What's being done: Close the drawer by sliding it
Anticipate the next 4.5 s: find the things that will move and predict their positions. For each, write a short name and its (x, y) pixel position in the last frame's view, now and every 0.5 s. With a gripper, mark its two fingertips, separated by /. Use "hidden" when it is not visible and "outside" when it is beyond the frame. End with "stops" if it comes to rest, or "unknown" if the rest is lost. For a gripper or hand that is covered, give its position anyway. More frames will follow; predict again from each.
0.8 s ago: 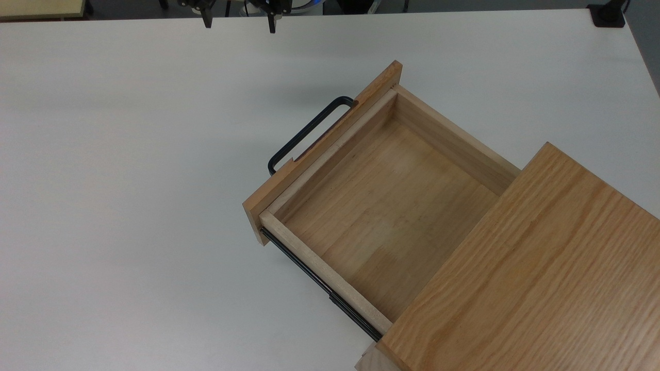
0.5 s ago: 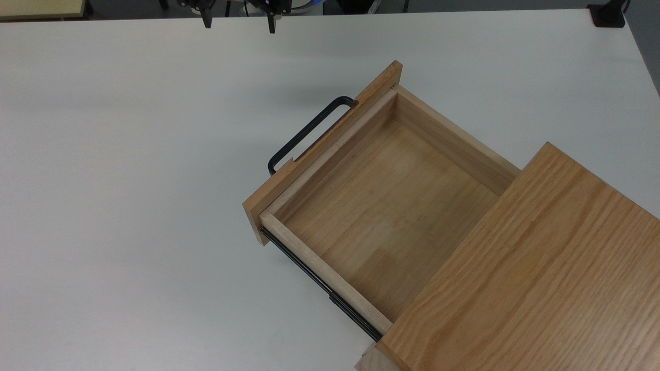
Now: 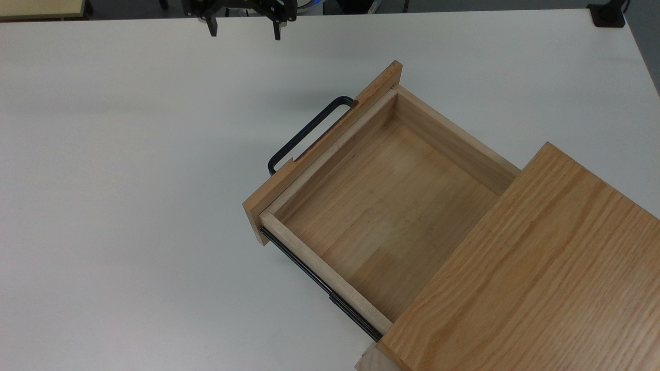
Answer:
wooden drawer with black handle: (386, 205) (386, 205) (386, 205) (396, 213) (432, 242) (480, 280) (510, 305) (522, 315) stops
gripper: (219, 33)/(277, 35) (240, 47)/(276, 36) (267, 86)/(274, 83) (304, 122)/(310, 119) (345, 171)/(350, 168) (393, 203)/(396, 202) (414, 244)/(416, 243) (422, 245)/(425, 245) (413, 233)/(418, 232) (311, 102)/(338, 102)

